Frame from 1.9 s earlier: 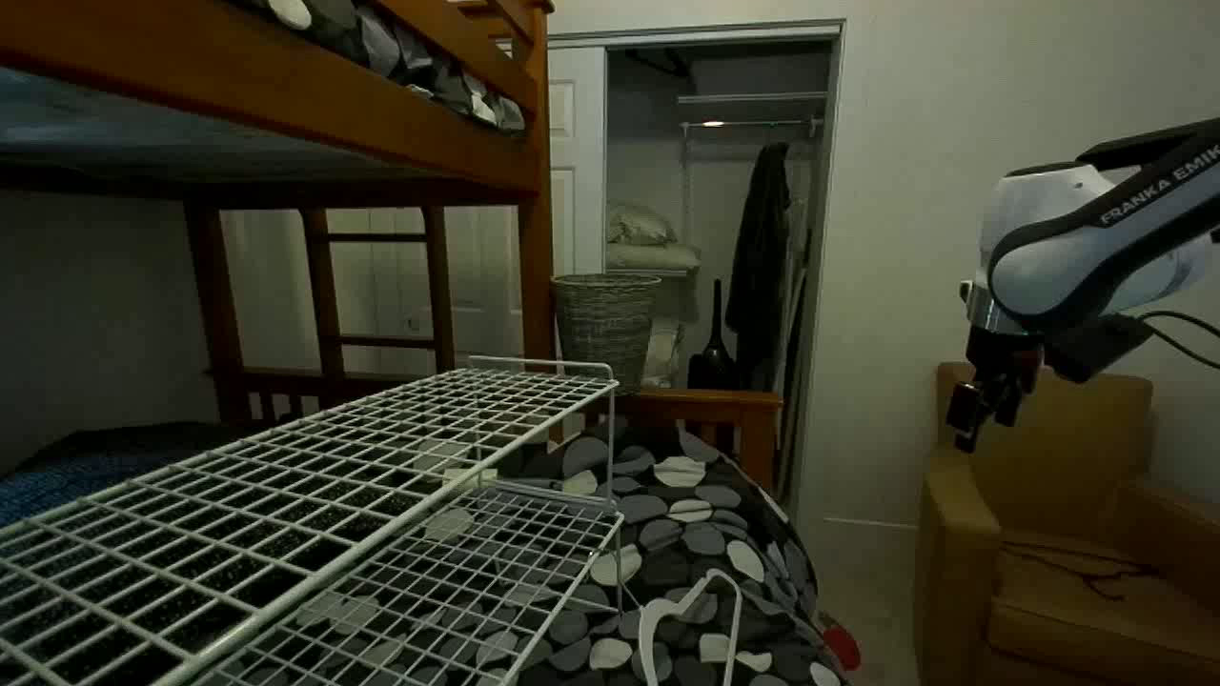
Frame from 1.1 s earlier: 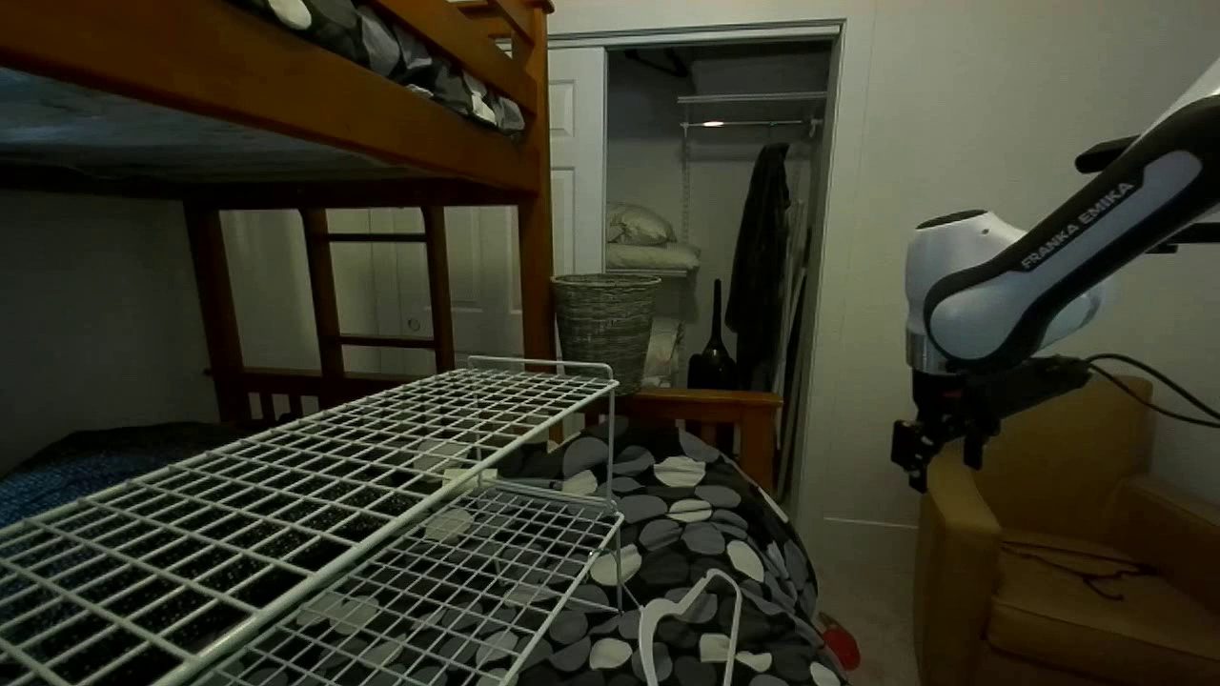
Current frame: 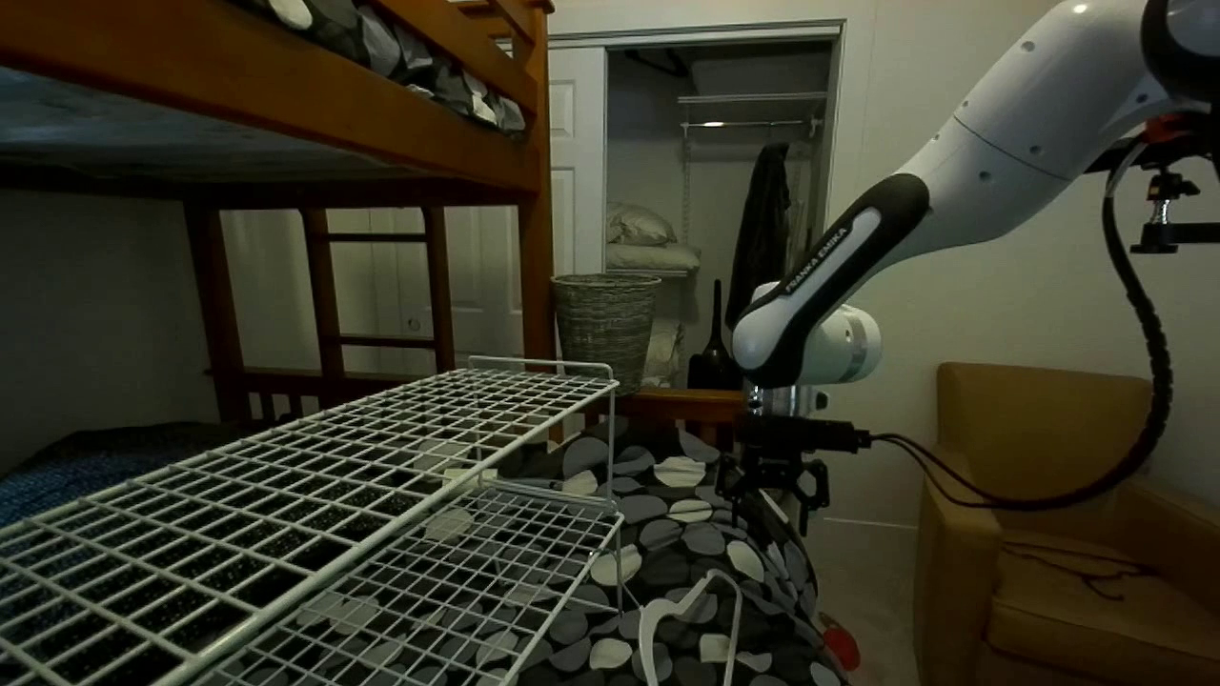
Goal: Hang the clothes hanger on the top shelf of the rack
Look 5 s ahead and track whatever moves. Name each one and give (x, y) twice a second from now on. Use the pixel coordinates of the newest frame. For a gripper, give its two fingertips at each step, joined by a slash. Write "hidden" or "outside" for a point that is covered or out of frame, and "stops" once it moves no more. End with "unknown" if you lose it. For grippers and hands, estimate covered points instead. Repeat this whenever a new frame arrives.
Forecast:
gripper: (800, 534)/(737, 527) (770, 548)/(707, 541) (750, 552)/(688, 538) (739, 571)/(677, 550) (745, 597)/(684, 569) (725, 606)/(670, 571) (695, 608)/(668, 588) (681, 598)/(675, 594) stops

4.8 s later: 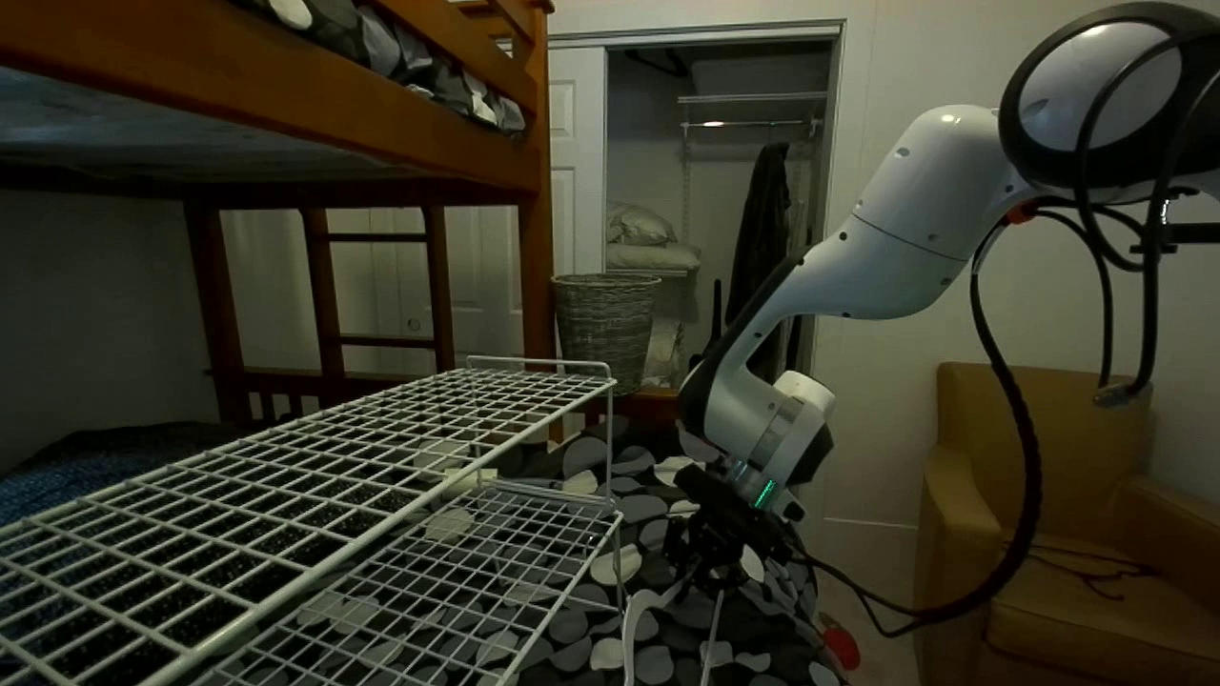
white clothes hanger: (669, 629) (659, 624) (648, 618) (639, 610) (651, 603) (672, 596) (676, 597) (684, 602) (682, 611) (661, 622) (650, 627)
gripper: (677, 602)/(674, 599) (674, 599)/(671, 596) (674, 582)/(671, 579) (669, 570)/(666, 567) (689, 563)/(686, 560) (698, 552)/(695, 548) (702, 554)/(699, 551) (717, 547)/(714, 544) (706, 584)/(702, 581) (688, 598)/(685, 596) (676, 618)/(669, 613)

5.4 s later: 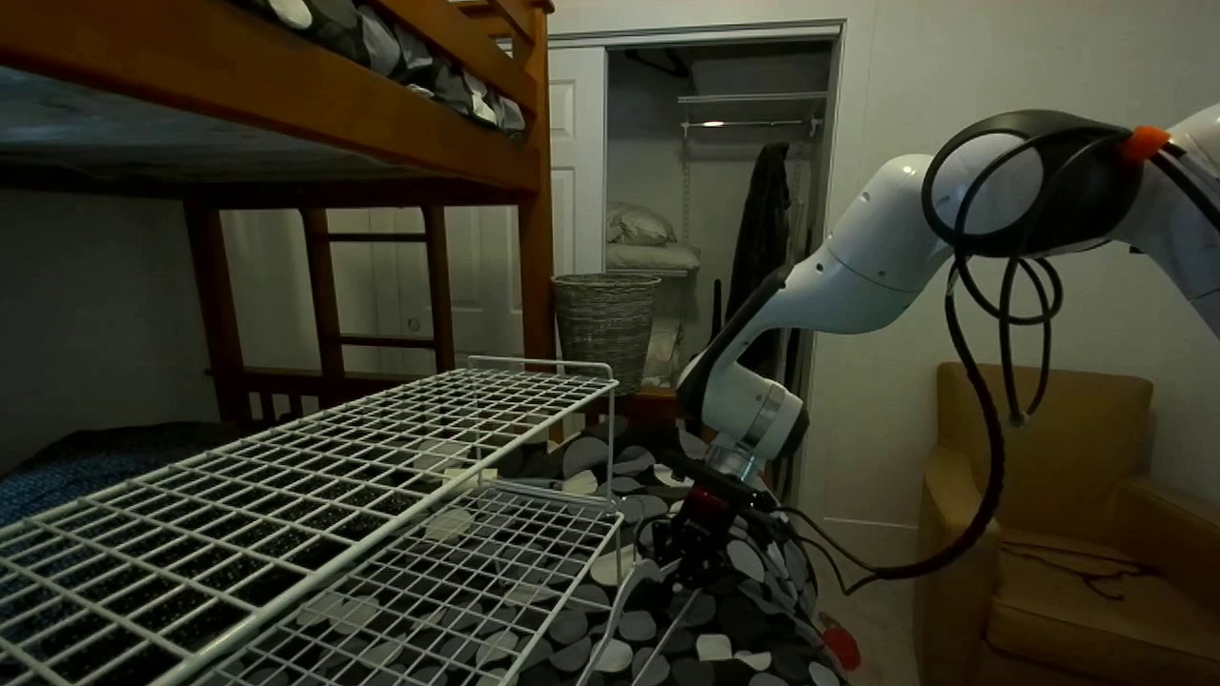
white clothes hanger: (639, 619) (615, 606) (620, 593) (650, 568) (660, 548) (649, 538) (624, 525) (607, 522) (601, 534) (605, 548) (607, 560)
gripper: (663, 608)/(660, 606) (656, 595)/(655, 595) (670, 577)/(669, 577) (703, 551)/(703, 551) (721, 520)/(720, 520) (713, 516)/(713, 516) (696, 502)/(695, 502) (681, 498)/(680, 497) (681, 505)/(680, 505) (684, 514)/(683, 514) (689, 524)/(682, 524)

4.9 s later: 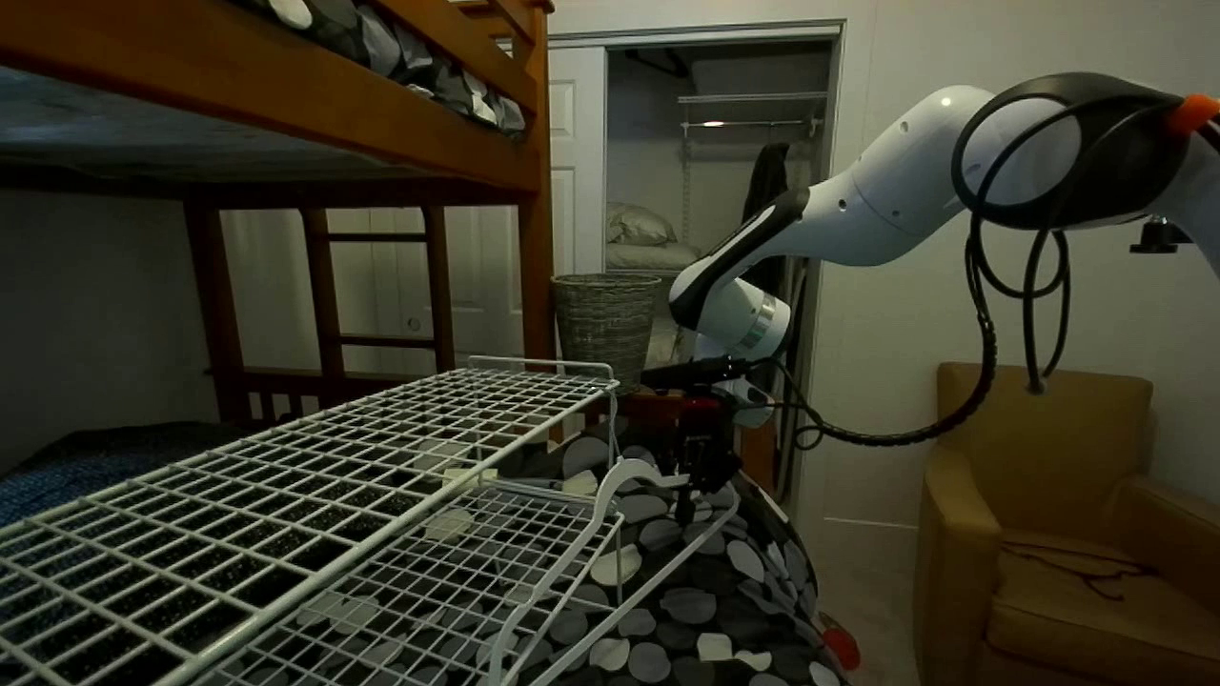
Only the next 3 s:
gripper: (688, 524)/(684, 523) (698, 509)/(662, 506) (699, 479)/(643, 464) (706, 445)/(648, 428) (726, 403)/(665, 389) (743, 368)/(685, 355) (754, 346)/(705, 335)

